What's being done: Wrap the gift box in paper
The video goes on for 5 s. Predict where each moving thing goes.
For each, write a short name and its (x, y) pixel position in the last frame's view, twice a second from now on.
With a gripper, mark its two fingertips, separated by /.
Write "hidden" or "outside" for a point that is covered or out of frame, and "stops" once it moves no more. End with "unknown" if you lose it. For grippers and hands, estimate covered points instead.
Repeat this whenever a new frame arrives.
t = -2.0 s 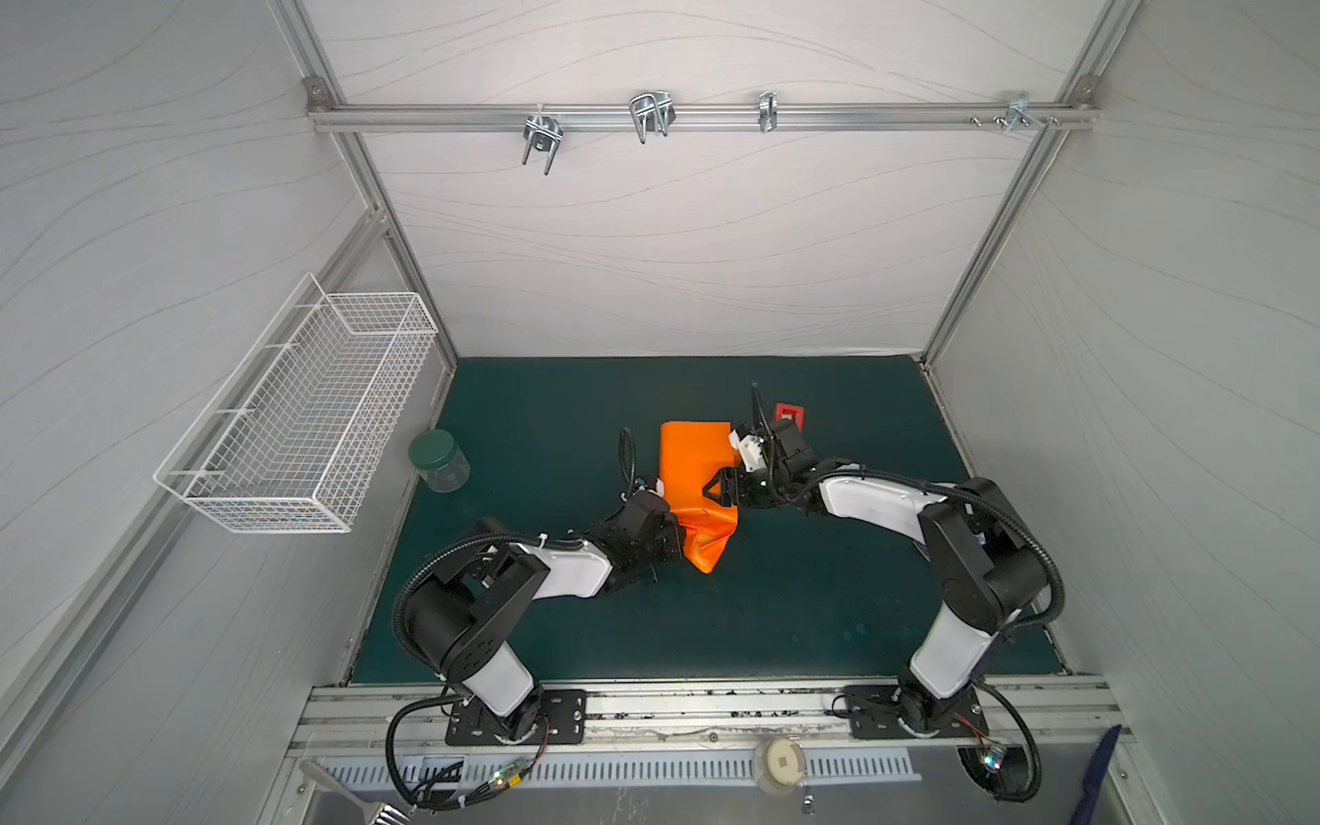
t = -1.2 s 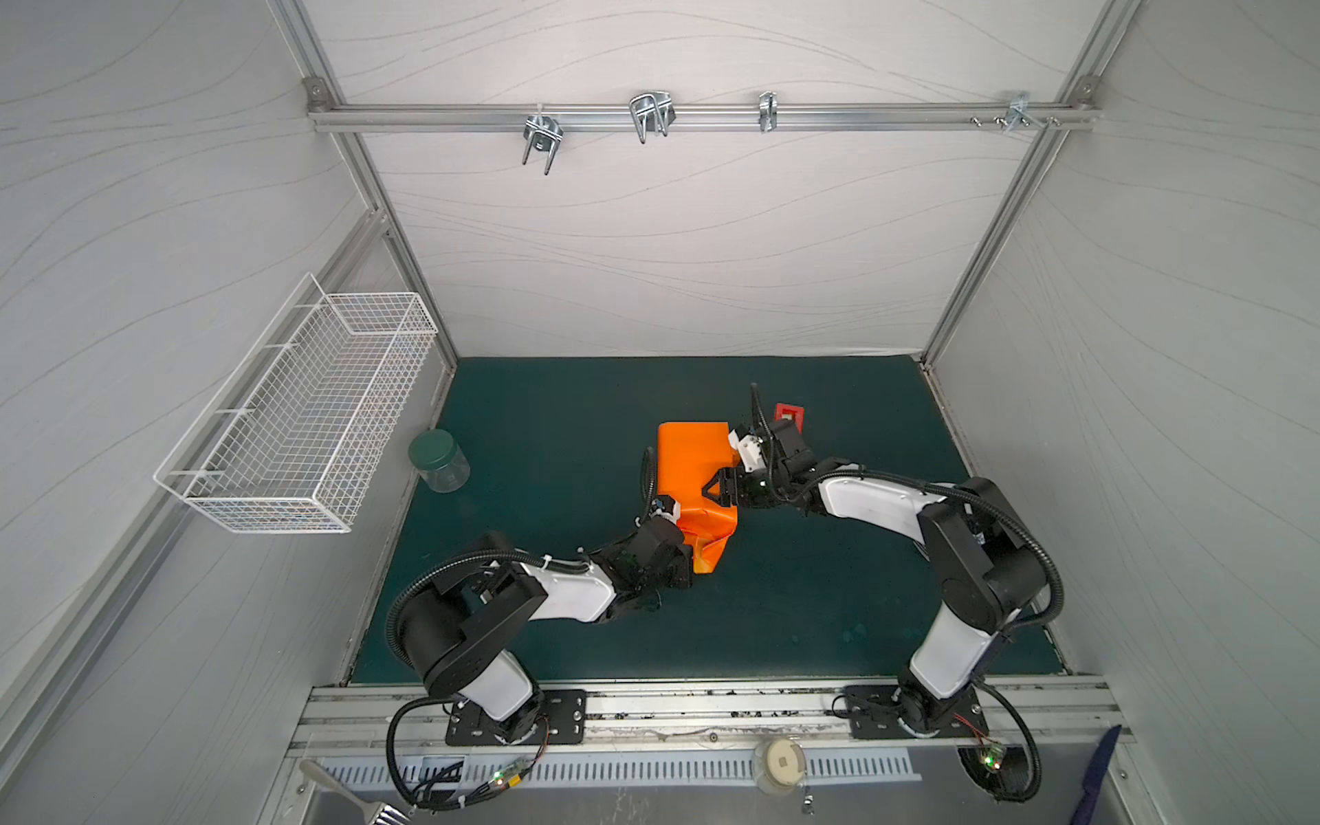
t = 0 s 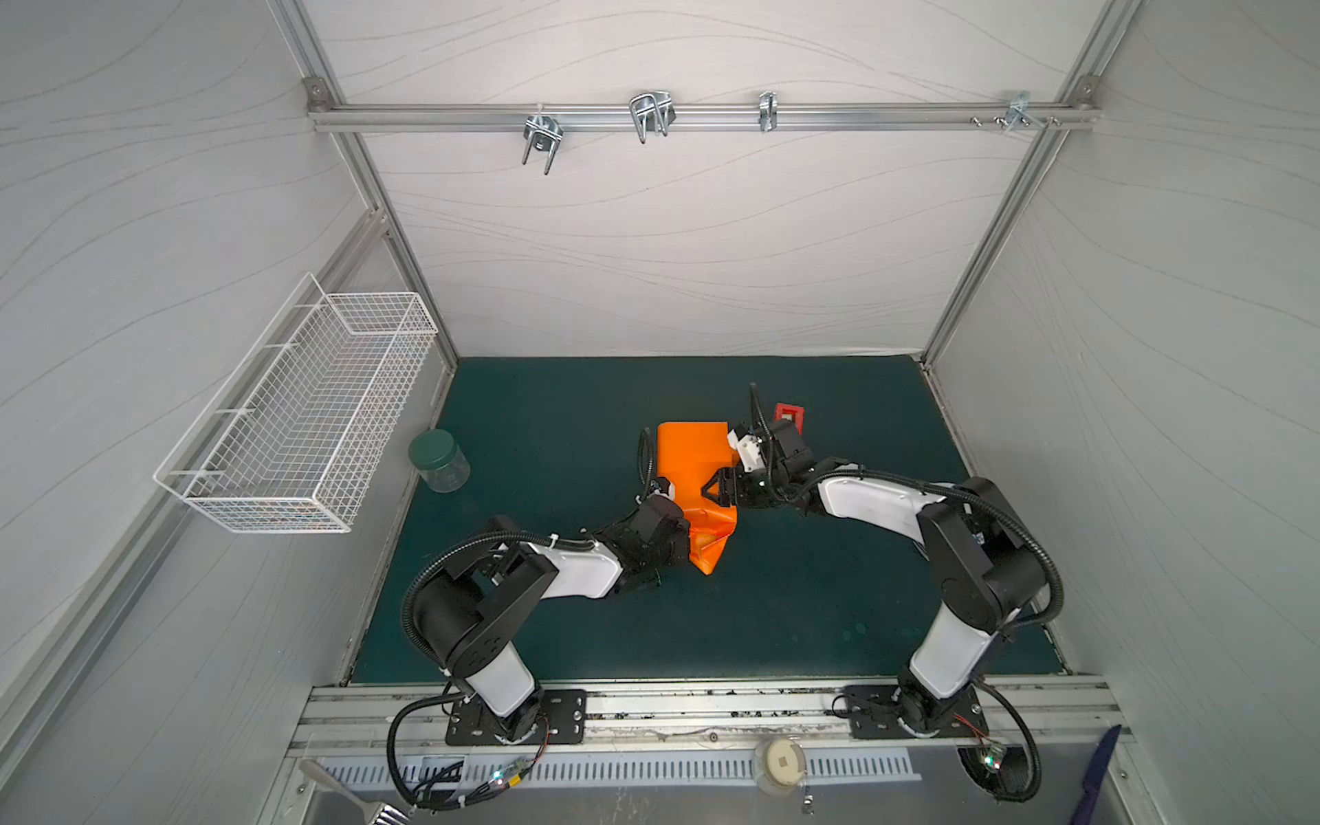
robot's left gripper: (679, 533)/(680, 533) (678, 542)/(686, 543) (637, 522)/(663, 520) (642, 481)/(671, 476) (647, 483)/(675, 480) (655, 478)/(682, 475) stops
robot's right gripper: (699, 491)/(725, 492) (699, 491)/(725, 491) (708, 471)/(740, 469) (718, 559)/(731, 555) (708, 556)/(714, 555) (699, 543)/(704, 542) (696, 539)/(701, 538) (692, 538)/(698, 538) (697, 544)/(704, 543) (703, 547)/(706, 547) (695, 561)/(695, 561)

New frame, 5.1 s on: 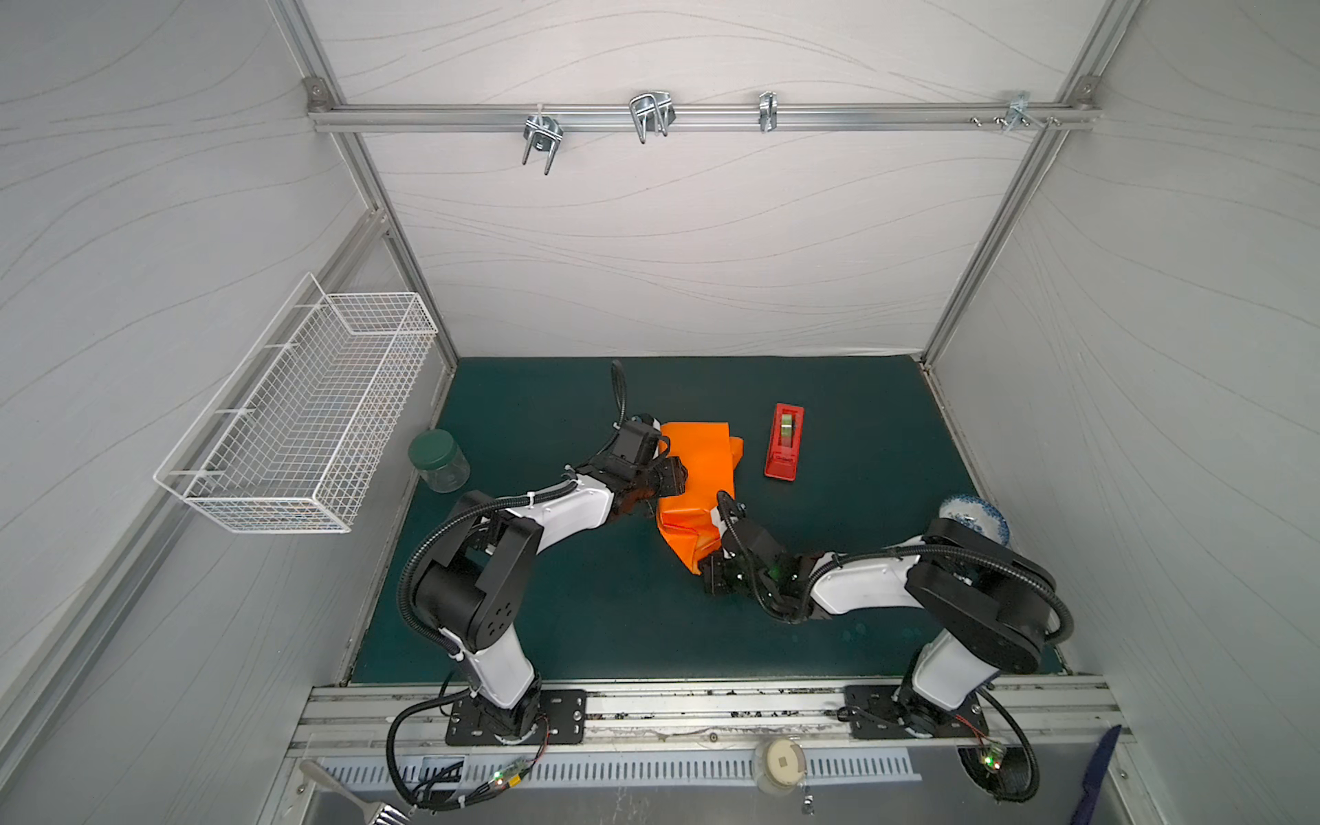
robot's left gripper: (659, 476)/(684, 472) (659, 476)/(684, 472) (659, 476)/(684, 472) (646, 478)/(681, 474) (651, 536)/(671, 536) (673, 567)/(688, 571) (685, 564)/(697, 566) (691, 563)/(693, 563) (691, 561)/(692, 561) (693, 554)/(694, 554) (691, 549)/(691, 549)
robot's right gripper: (694, 565)/(694, 565) (701, 556)/(701, 556) (710, 544)/(710, 544) (714, 538)/(718, 538) (718, 552)/(727, 551) (727, 555)/(738, 554) (728, 554)/(739, 554) (728, 554)/(739, 554) (724, 560)/(735, 561) (707, 571)/(707, 571) (699, 558)/(699, 558)

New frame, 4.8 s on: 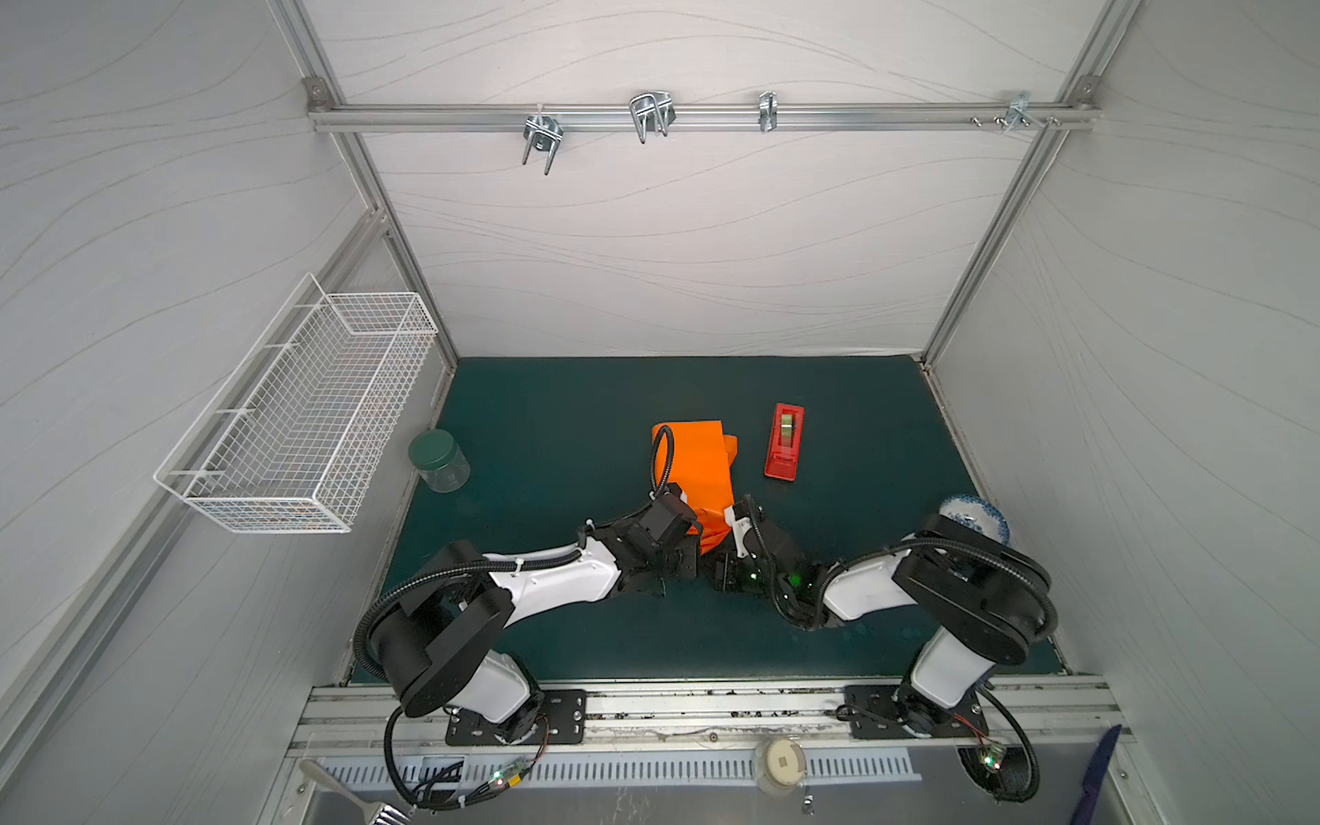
robot's left gripper: (691, 551)/(692, 551) (690, 548)/(691, 548) (663, 526)/(695, 530) (638, 477)/(682, 507) (660, 501)/(678, 552) (678, 502)/(682, 552) (685, 493)/(687, 539) (683, 491)/(685, 531) (681, 488)/(684, 521) stops
robot's right gripper: (699, 561)/(699, 561) (700, 548)/(700, 548) (703, 539)/(703, 539) (706, 534)/(706, 534) (707, 533)/(707, 533) (708, 532)/(708, 532) (708, 532)/(708, 532) (709, 532)/(709, 532) (716, 535)/(716, 535) (721, 525)/(741, 523) (715, 542)/(748, 530)

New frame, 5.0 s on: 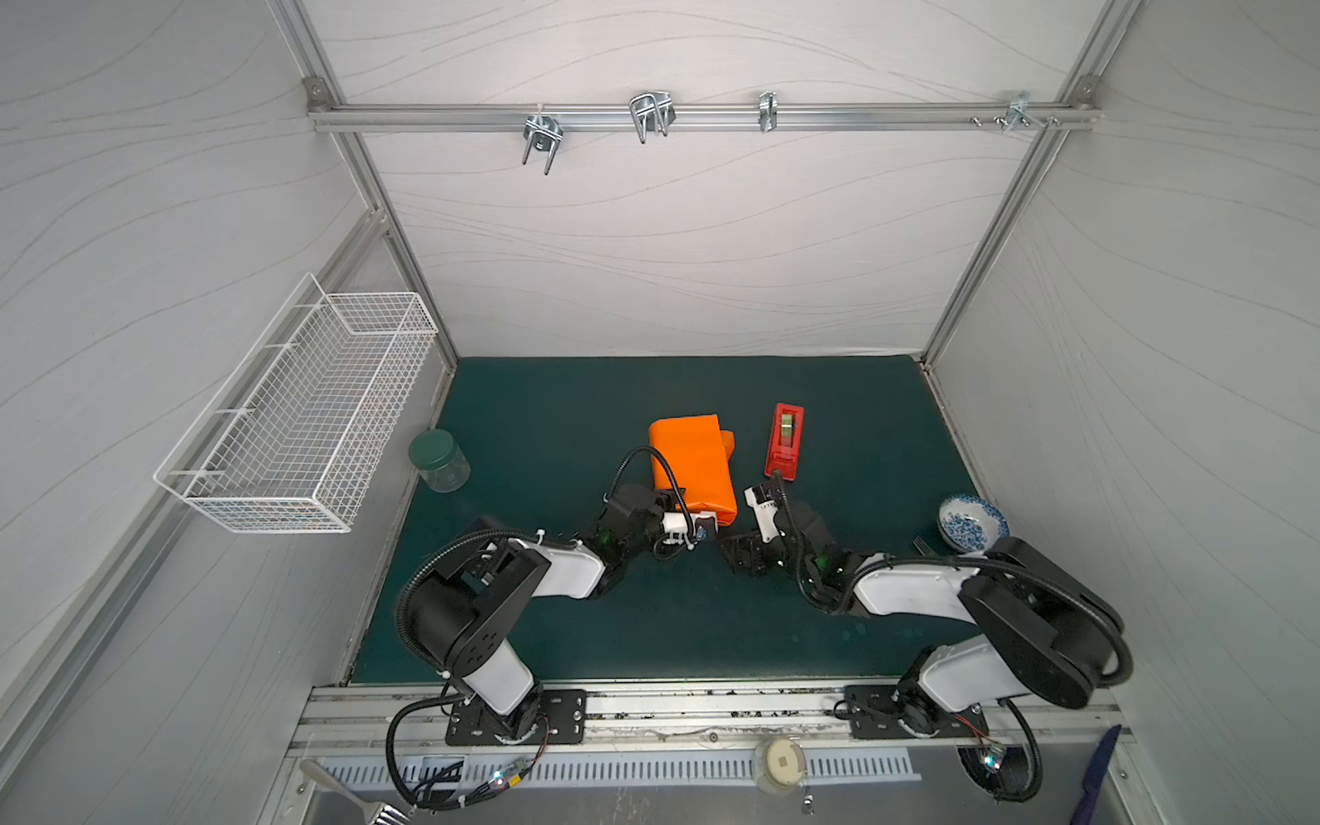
robot's right gripper: (715, 542)/(748, 530) (703, 524)/(732, 512) (705, 519)/(728, 509) (705, 515)/(726, 506) (706, 514)/(726, 506) (706, 514)/(725, 505) (711, 512)/(733, 505) (707, 516)/(735, 507) (695, 506)/(726, 497) stops

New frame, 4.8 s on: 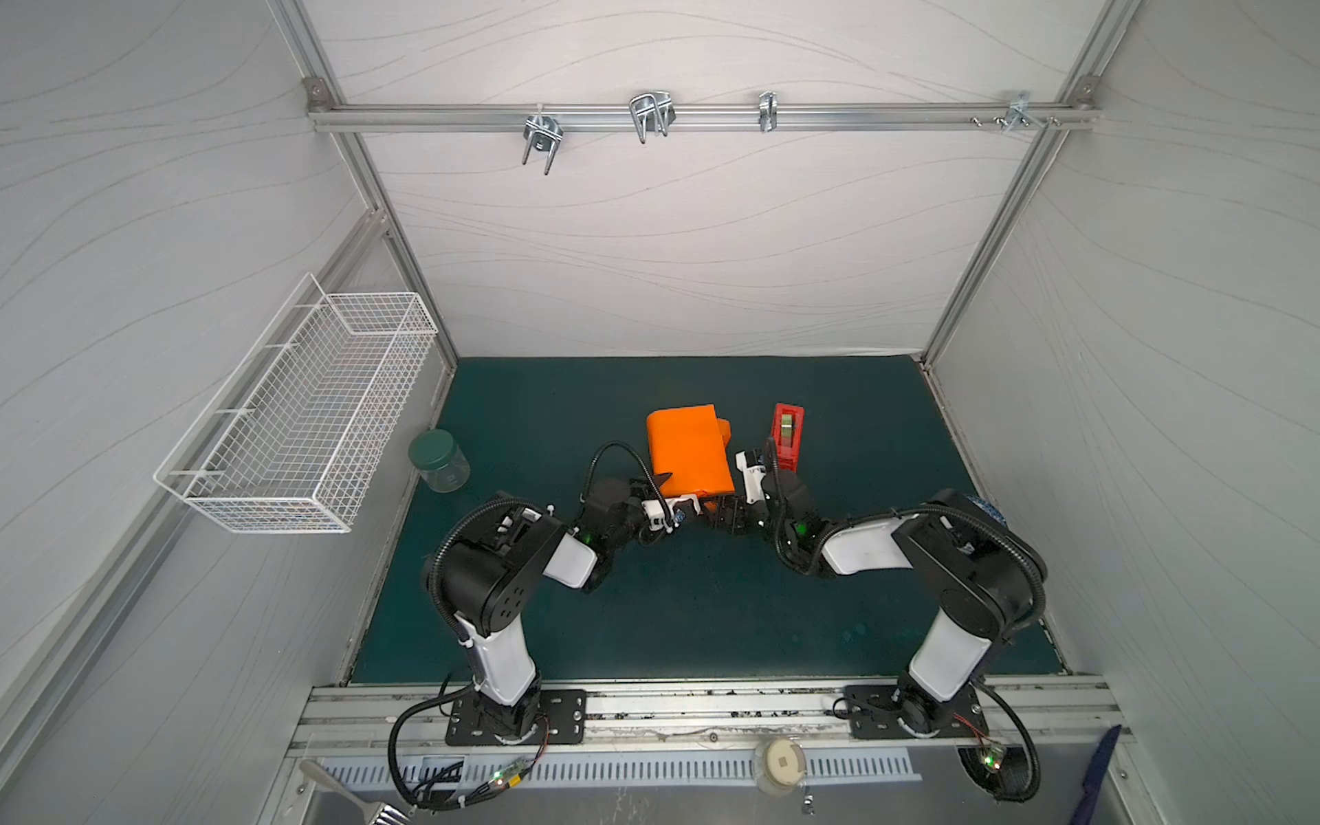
robot's right gripper: (698, 499)/(727, 496) (692, 506)/(725, 503) (691, 501)/(725, 502) (693, 495)/(725, 502) (726, 485)/(756, 495) (777, 453)/(803, 467) (783, 443)/(798, 452) (782, 447)/(789, 452) stops

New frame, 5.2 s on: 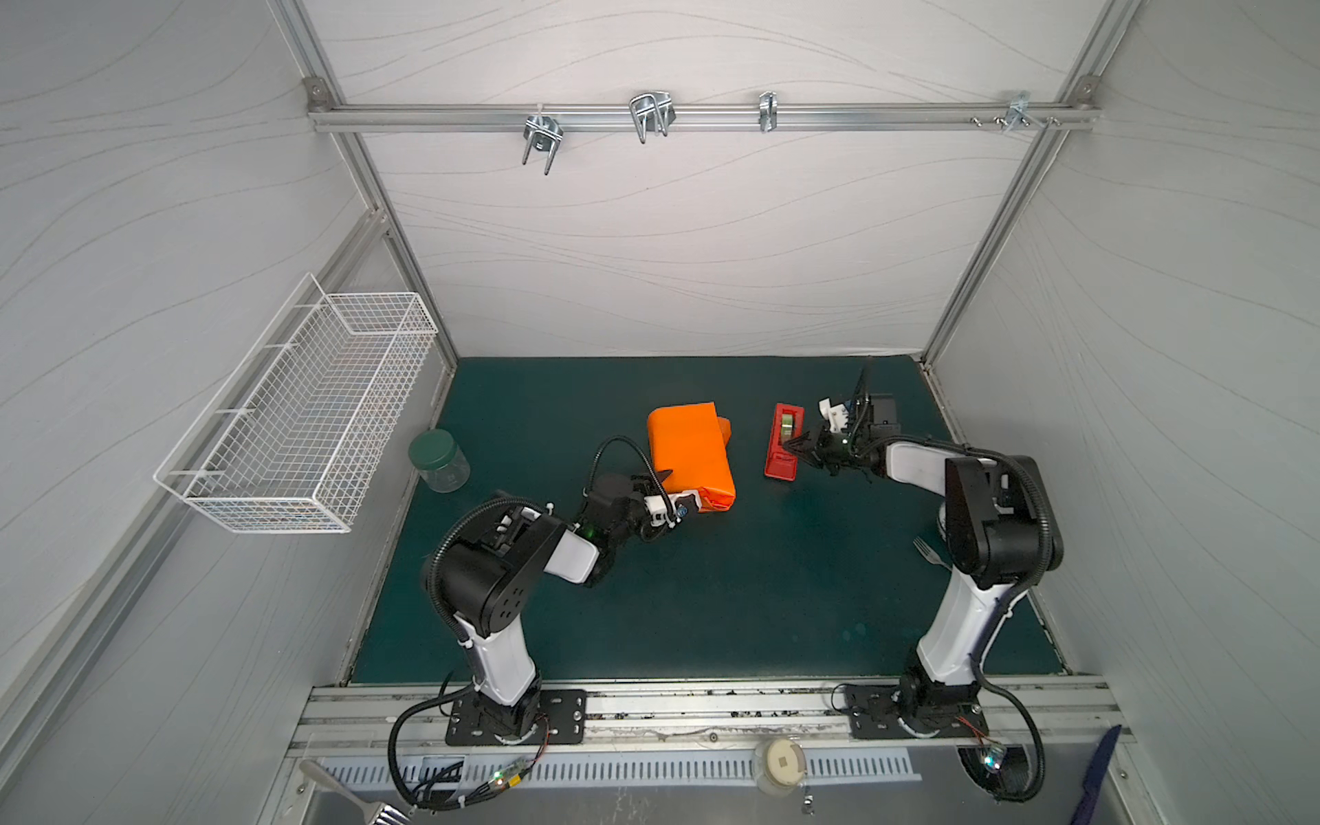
piece of clear tape: (784, 448) (784, 445) (782, 463) (780, 483) (781, 488) (788, 489) (792, 499) (769, 507) (728, 504) (708, 503) (705, 504)
robot's right gripper: (782, 445)/(782, 445) (781, 438)/(781, 438) (779, 452)/(779, 452) (778, 476)/(778, 476) (781, 482)/(781, 482) (787, 480)/(787, 480) (795, 498)/(795, 498) (761, 505)/(761, 505) (711, 498)/(711, 498) (699, 497)/(699, 497) (694, 505)/(694, 505)

